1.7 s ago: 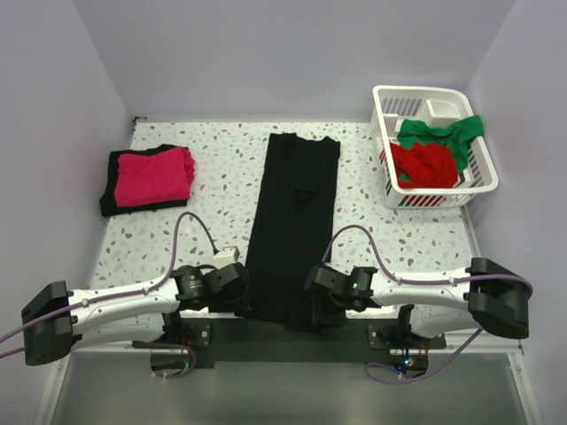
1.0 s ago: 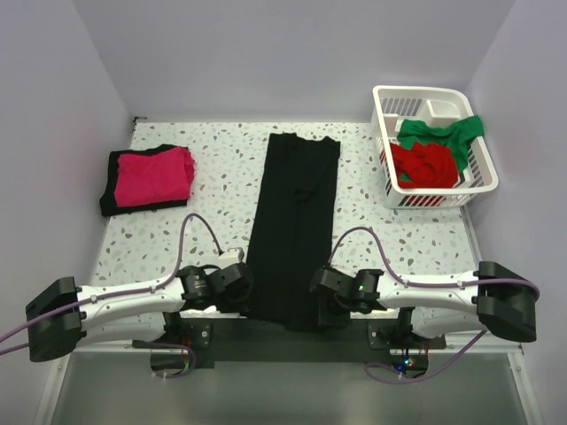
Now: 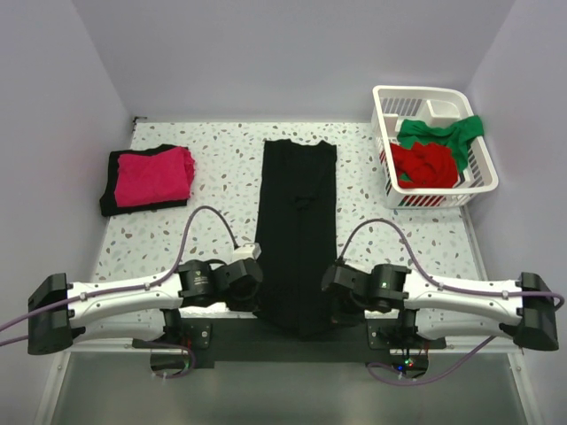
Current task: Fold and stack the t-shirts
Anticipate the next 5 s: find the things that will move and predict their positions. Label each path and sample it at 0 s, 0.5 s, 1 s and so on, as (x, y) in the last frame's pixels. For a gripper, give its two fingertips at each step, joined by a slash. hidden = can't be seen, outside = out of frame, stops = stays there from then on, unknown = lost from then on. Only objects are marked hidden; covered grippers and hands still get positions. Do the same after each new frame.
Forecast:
black t-shirt: (298, 239) (298, 224) (296, 214) (295, 207) (294, 202) (293, 198) stops
robot's left gripper: (258, 307)/(259, 307) (258, 284)/(260, 284) (258, 260)/(260, 260) (260, 229)/(261, 229) (264, 205)/(265, 205) (262, 195)/(264, 195) (242, 182)/(269, 182) (230, 224)/(255, 224) (226, 235)/(251, 234) (224, 237)/(249, 237) (230, 242)/(252, 240)
robot's right gripper: (332, 327)/(332, 327) (332, 300)/(333, 300) (331, 270)/(331, 270) (330, 237)/(331, 237) (330, 220)/(331, 220) (328, 208)/(328, 209) (307, 189)/(331, 193) (323, 230)/(337, 233) (319, 252)/(330, 255) (320, 255)/(326, 257) (321, 256)/(322, 256)

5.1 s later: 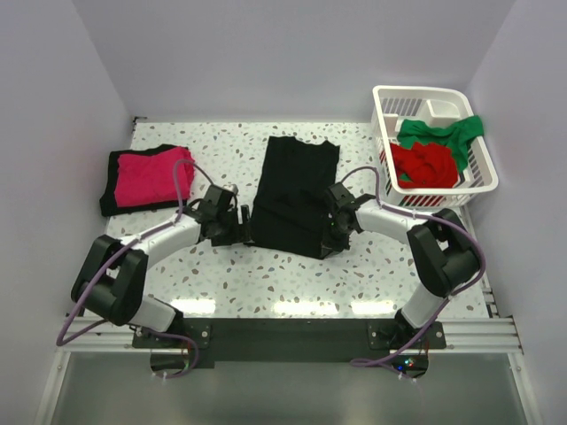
black t-shirt: (292, 197) (292, 197) (295, 198) (296, 200) (295, 209) (297, 235) (298, 232) (299, 228) (301, 226) (302, 220) (303, 218)
robot's left gripper: (232, 243)/(253, 239) (237, 244)/(252, 240) (249, 243)/(254, 242) (254, 246)/(254, 246) (253, 248)/(254, 248) (247, 269)/(247, 269) (256, 246)/(256, 246) (257, 221)/(257, 221) (262, 215)/(262, 215) (267, 193)/(269, 192) (250, 194)/(273, 189)
robot's right gripper: (321, 256)/(322, 256) (322, 256)/(322, 256) (323, 256)/(323, 256) (329, 254)/(330, 254) (336, 253)/(336, 253) (343, 276)/(344, 277) (344, 256)/(345, 256) (344, 229)/(345, 229) (345, 219)/(346, 219) (340, 196)/(341, 196) (327, 186)/(352, 191)

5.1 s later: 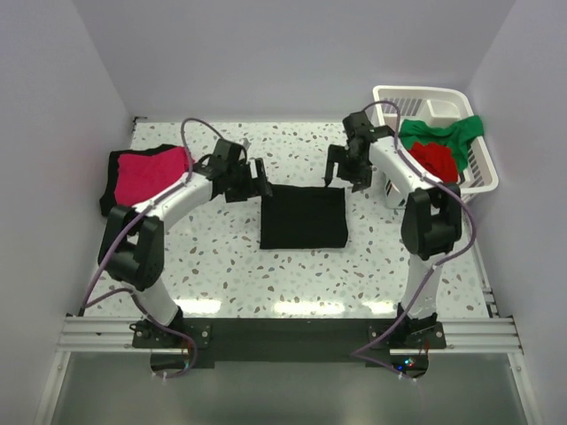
black t-shirt: (303, 218) (303, 218) (303, 218) (303, 218) (304, 218) (305, 218) (284, 217) (252, 212) (232, 188) (213, 175) (189, 165)
robot's left gripper: (248, 199)/(271, 193) (254, 219)/(274, 214) (255, 220)/(276, 215) (256, 224)/(276, 218) (266, 216)/(284, 211) (286, 216)/(287, 216) (264, 213)/(265, 213) (230, 200)/(232, 201) (212, 166)/(213, 167) (197, 154)/(198, 155) (181, 144)/(182, 144)
robot's right gripper: (327, 186)/(351, 190) (306, 214)/(329, 217) (300, 227)/(323, 229) (300, 228)/(323, 230) (300, 228)/(323, 229) (300, 228)/(323, 230) (304, 229)/(328, 229) (305, 226)/(330, 226) (299, 214)/(324, 216) (300, 218)/(325, 218) (300, 222)/(325, 222)

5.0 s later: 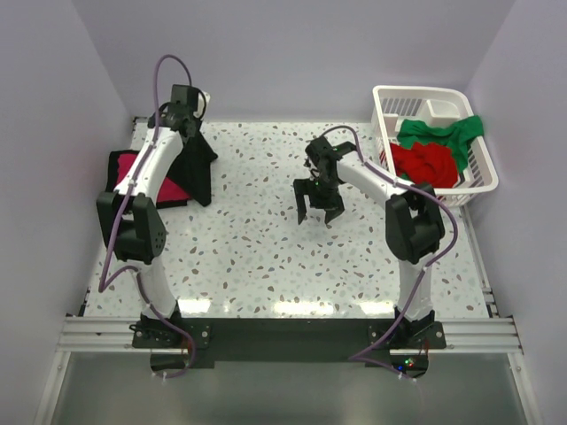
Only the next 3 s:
black t-shirt: (189, 165) (178, 160) (166, 158) (161, 168) (154, 176) (149, 178) (147, 179)
robot's left gripper: (180, 143)/(182, 144) (169, 137)/(171, 138) (153, 136)/(155, 136) (140, 151)/(142, 152) (104, 159)/(137, 161) (119, 164)/(151, 160) (221, 188)/(252, 188)
robot's right gripper: (300, 222)/(325, 222) (299, 223)/(323, 223) (298, 223)/(322, 223) (298, 223)/(322, 223) (298, 224)/(323, 224) (298, 222)/(322, 222) (299, 209)/(324, 208)

